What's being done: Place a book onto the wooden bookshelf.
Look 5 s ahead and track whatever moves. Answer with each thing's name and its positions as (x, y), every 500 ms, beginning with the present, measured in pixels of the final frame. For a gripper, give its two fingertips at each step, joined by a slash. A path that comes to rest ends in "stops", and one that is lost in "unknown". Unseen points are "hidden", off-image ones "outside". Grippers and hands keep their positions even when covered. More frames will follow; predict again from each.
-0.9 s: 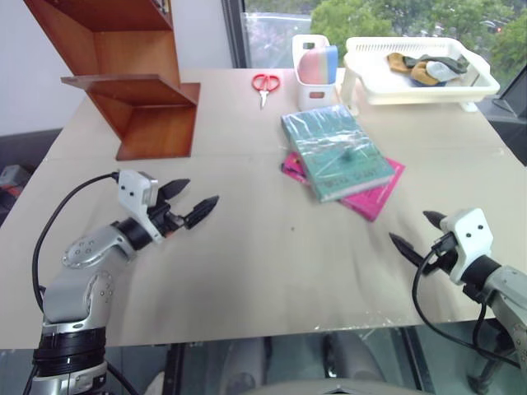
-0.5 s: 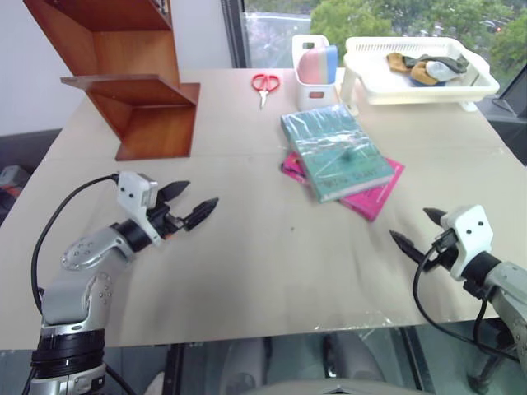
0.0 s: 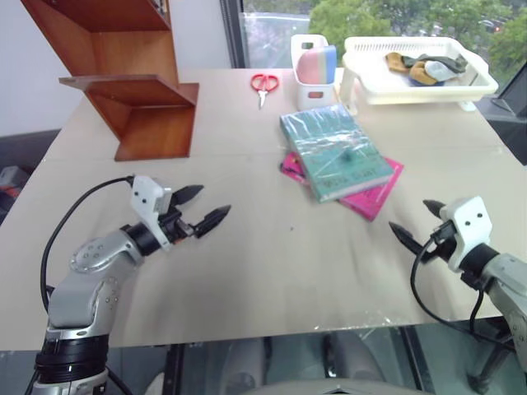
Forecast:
teal book in plastic wrap: (334, 151) (334, 150) (333, 150) (329, 149) (323, 146) (318, 149) (312, 154) (318, 158) (329, 162) (334, 164) (336, 164)
left gripper: (204, 186)/(231, 205) (213, 183)/(241, 201) (218, 183)/(246, 203) (209, 197)/(238, 216) (212, 197)/(238, 224) (211, 193)/(237, 222) (209, 189)/(236, 216) (219, 187)/(243, 213) (234, 187)/(255, 211) (259, 187)/(274, 205) (296, 178)/(300, 193)
right gripper: (389, 221)/(422, 200) (381, 203)/(412, 182) (376, 166)/(390, 147) (363, 165)/(367, 146) (347, 165)/(347, 149) (343, 166)/(341, 151) (340, 169)/(338, 154) (364, 170)/(372, 151) (406, 170)/(429, 145) (410, 205)/(442, 177) (388, 226)/(422, 194)

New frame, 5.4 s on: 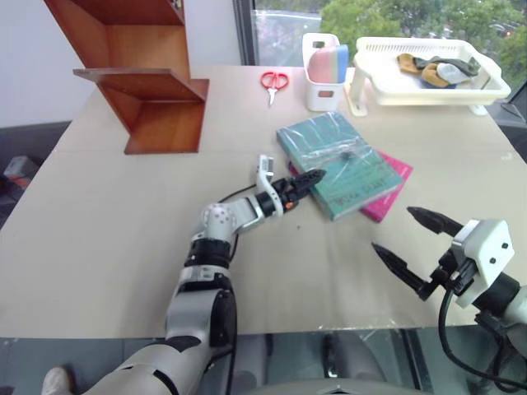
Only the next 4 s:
teal book in plastic wrap: (338, 164) (337, 162) (318, 136) (274, 69) (216, 53) (173, 54) (130, 55) (131, 57) (133, 59)
left gripper: (325, 171)/(321, 184) (322, 172)/(320, 184) (292, 141)/(292, 156) (228, 60)/(228, 83) (169, 35)/(174, 61) (137, 35)/(147, 66) (105, 35)/(120, 71) (135, 105)/(163, 137) (189, 174)/(221, 194)
right gripper: (371, 243)/(407, 208) (383, 248)/(420, 212) (376, 237)/(411, 199) (356, 213)/(383, 170) (339, 194)/(363, 146) (332, 176)/(358, 125) (324, 157)/(352, 105) (347, 186)/(373, 144) (369, 216)/(393, 184)

